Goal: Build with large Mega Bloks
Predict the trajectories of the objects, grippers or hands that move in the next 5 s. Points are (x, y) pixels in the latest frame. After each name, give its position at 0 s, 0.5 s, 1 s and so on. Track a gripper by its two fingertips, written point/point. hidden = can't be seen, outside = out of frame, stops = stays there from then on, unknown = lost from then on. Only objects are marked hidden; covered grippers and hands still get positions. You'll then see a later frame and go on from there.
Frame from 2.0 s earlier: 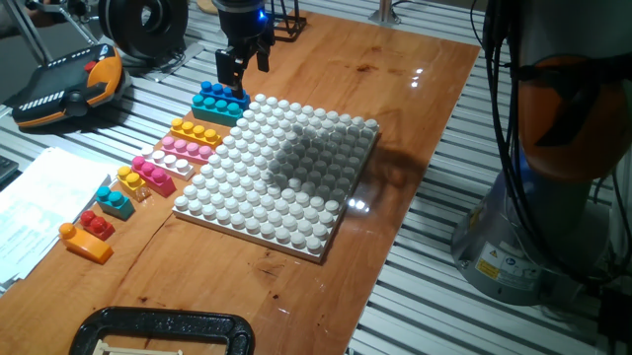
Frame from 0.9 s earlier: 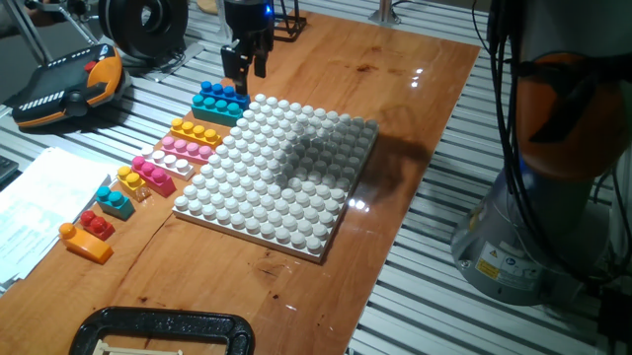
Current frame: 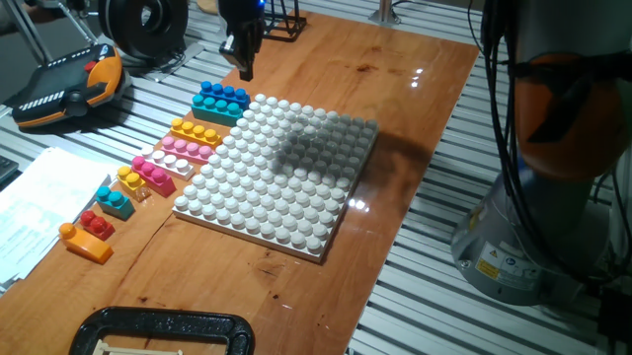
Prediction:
gripper: (251, 80)/(252, 78) (246, 71)/(246, 71) (241, 66)/(241, 66) (239, 69)/(239, 69) (237, 74)/(237, 74) (237, 74)/(237, 74) (237, 74)/(237, 74) (231, 76)/(231, 76) (221, 77)/(221, 77) (215, 73)/(215, 73) (215, 74)/(215, 74)

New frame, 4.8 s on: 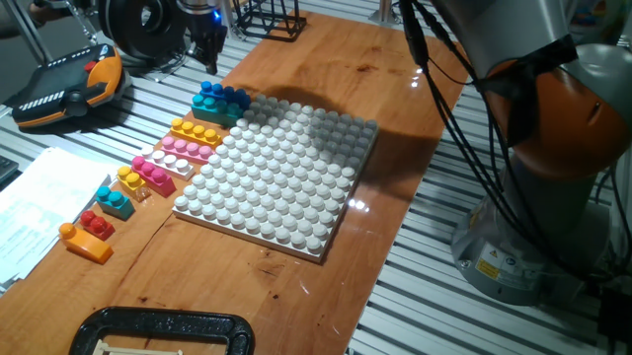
gripper: (214, 73)/(214, 73) (216, 75)/(216, 75) (216, 75)/(216, 75) (216, 75)/(216, 75) (217, 77)/(217, 77) (214, 83)/(219, 79) (215, 88)/(223, 81) (216, 93)/(227, 82) (219, 97)/(229, 87) (222, 96)/(228, 90) (219, 88)/(225, 82)

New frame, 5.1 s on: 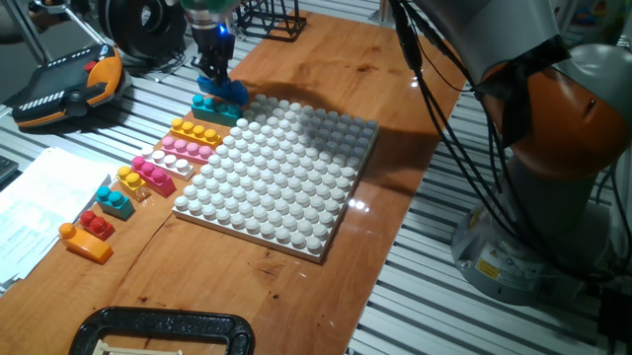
blue four-stud block: (222, 91) (226, 82) (226, 82) (228, 79) (249, 80) (257, 83) (265, 86) (265, 86) (268, 90) (272, 93) (275, 96)
gripper: (219, 85)/(225, 79) (223, 77)/(228, 71) (223, 77)/(229, 71) (225, 74)/(231, 68) (246, 75)/(251, 69) (261, 82)/(267, 76) (264, 82)/(269, 76) (264, 82)/(269, 76) (272, 86)/(278, 80) (272, 89)/(277, 83) (274, 91)/(279, 85)

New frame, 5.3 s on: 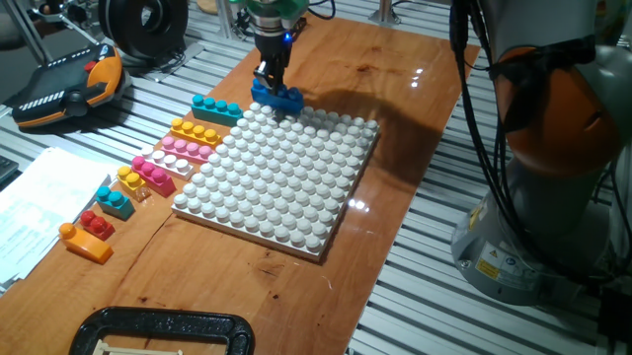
gripper: (276, 93)/(281, 88) (277, 97)/(282, 91) (278, 100)/(283, 95) (278, 102)/(283, 96) (277, 100)/(283, 93) (269, 94)/(279, 82) (262, 89)/(273, 77) (264, 87)/(271, 80) (265, 87)/(269, 81) (257, 88)/(263, 81) (235, 97)/(241, 89)

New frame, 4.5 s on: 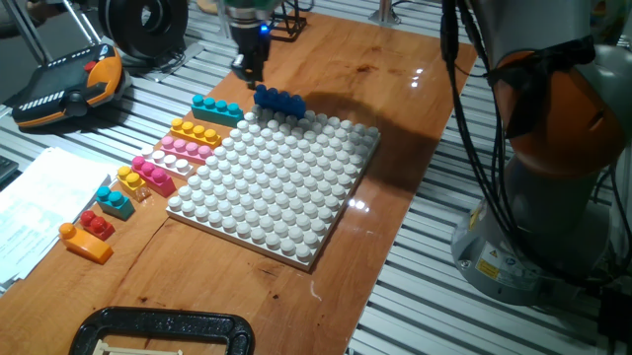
teal four-stud block: (217, 110) (217, 110) (217, 110) (217, 110) (217, 110) (217, 111) (217, 112) (216, 113) (216, 109) (223, 104) (232, 102)
gripper: (257, 88)/(263, 81) (235, 97)/(241, 89) (229, 98)/(235, 90) (229, 98)/(235, 90) (217, 103)/(228, 92) (211, 108)/(223, 96) (210, 114)/(221, 102) (212, 113)/(218, 106) (213, 108)/(218, 102) (221, 96)/(227, 90) (230, 95)/(236, 89)

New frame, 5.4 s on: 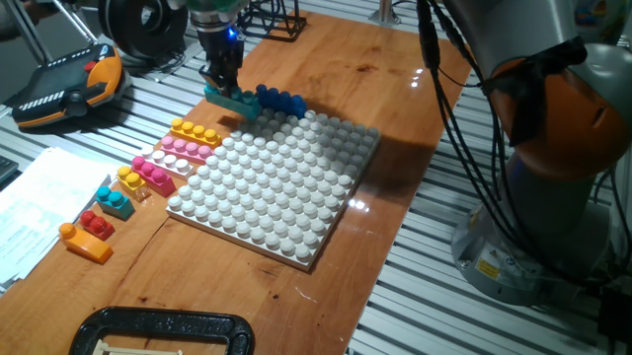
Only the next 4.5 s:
teal four-stud block: (233, 102) (246, 103) (257, 107) (265, 114) (267, 116) (268, 118) stops
gripper: (230, 95)/(235, 89) (239, 95)/(245, 88) (255, 99)/(261, 93) (264, 108)/(270, 101) (265, 111)/(270, 105) (265, 115)/(270, 109) (264, 118)/(270, 112) (261, 118)/(268, 111) (250, 114)/(262, 102) (231, 114)/(244, 102)

